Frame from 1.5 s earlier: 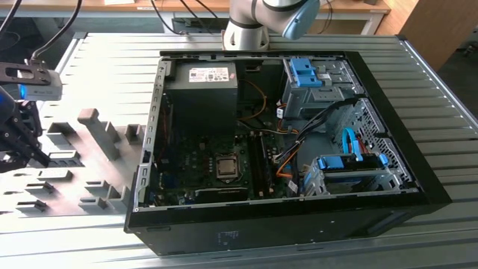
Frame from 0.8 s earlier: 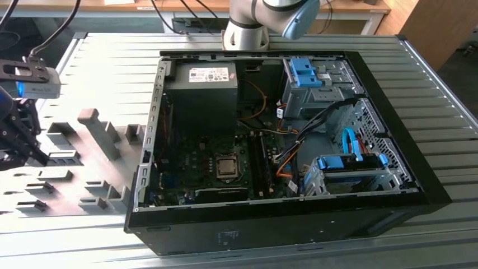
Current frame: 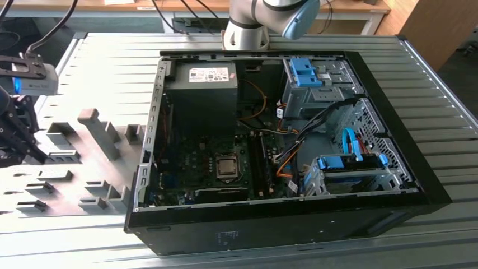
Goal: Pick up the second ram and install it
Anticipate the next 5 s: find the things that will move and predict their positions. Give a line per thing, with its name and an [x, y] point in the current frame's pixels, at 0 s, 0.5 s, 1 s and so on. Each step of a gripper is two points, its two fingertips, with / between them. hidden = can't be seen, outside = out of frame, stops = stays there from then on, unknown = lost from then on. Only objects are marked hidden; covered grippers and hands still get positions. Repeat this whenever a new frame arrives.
RAM stick with white label: [45, 157] [42, 155] [40, 152] [38, 150] [35, 147] [32, 143] [28, 140] [25, 137] [21, 135] [16, 132] [13, 129]
gripper: [46, 168]/[45, 170] [44, 165]/[43, 168] [40, 163]/[39, 165] [36, 159]/[35, 161] [32, 156]/[31, 158] [28, 153]/[27, 155] [24, 150]/[23, 152] [21, 147]/[20, 149] [18, 145]/[16, 147] [14, 142]/[13, 144] [11, 139]/[9, 141]

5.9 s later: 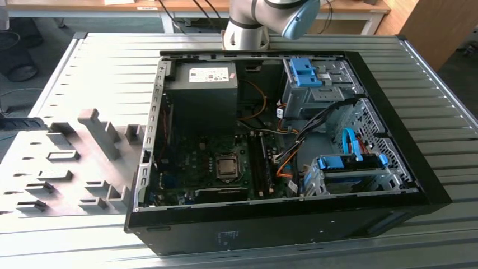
RAM stick with white label: [6, 124] [2, 121] [1, 117] [0, 115] [0, 114] [2, 112] [18, 111] [34, 110] [50, 110] [65, 109] [78, 108]
gripper: [5, 135]/[4, 137] [2, 132]/[0, 134] outside outside outside [4, 123]/[2, 126] [23, 121]/[22, 123] [42, 120]/[41, 122] [60, 119]/[59, 121] [74, 117]/[73, 120] [88, 116]/[87, 118]

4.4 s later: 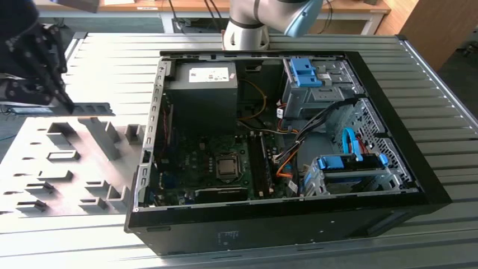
RAM stick with white label: [62, 109] [75, 109] [89, 108] [102, 107] [116, 106] [128, 106] [139, 105] [150, 105] [161, 105] [171, 104] [182, 104]
gripper: [71, 118]/[70, 120] [85, 117]/[84, 119] [99, 115]/[98, 117] [112, 114]/[112, 116] [125, 113]/[124, 115] [137, 112]/[136, 114] [148, 111]/[148, 113] [160, 110]/[159, 112] [170, 109]/[170, 111] [180, 108]/[179, 110] [189, 108]/[189, 110]

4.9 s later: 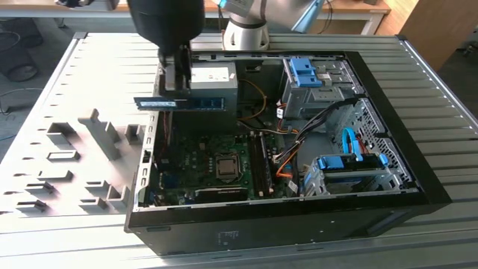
RAM stick with white label: [180, 104] [191, 103] [203, 103] [214, 102] [225, 102] [234, 104] [237, 108] [238, 113] [237, 118] [237, 124] [237, 129]
gripper: [187, 108]/[187, 110] [198, 107]/[198, 109] [211, 107]/[211, 109] [223, 106]/[223, 108] [231, 103]/[231, 105] [240, 107]/[240, 108] [243, 110]/[243, 112] [243, 114]/[243, 116] [243, 121]/[244, 122] [244, 126]/[244, 128] [244, 130]/[244, 132]

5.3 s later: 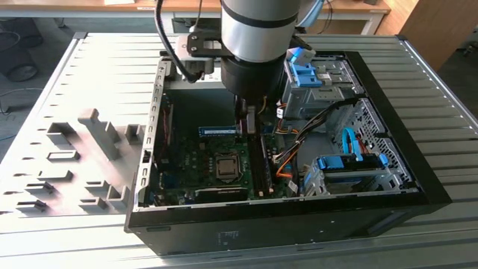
RAM stick with white label: [237, 132] [237, 136] [238, 139] [239, 141] [240, 141] [241, 142] stops
gripper: [244, 133]/[244, 135] [244, 137]/[244, 139] [244, 141]/[244, 143] [246, 142]/[246, 144] [249, 143]/[250, 144] stops

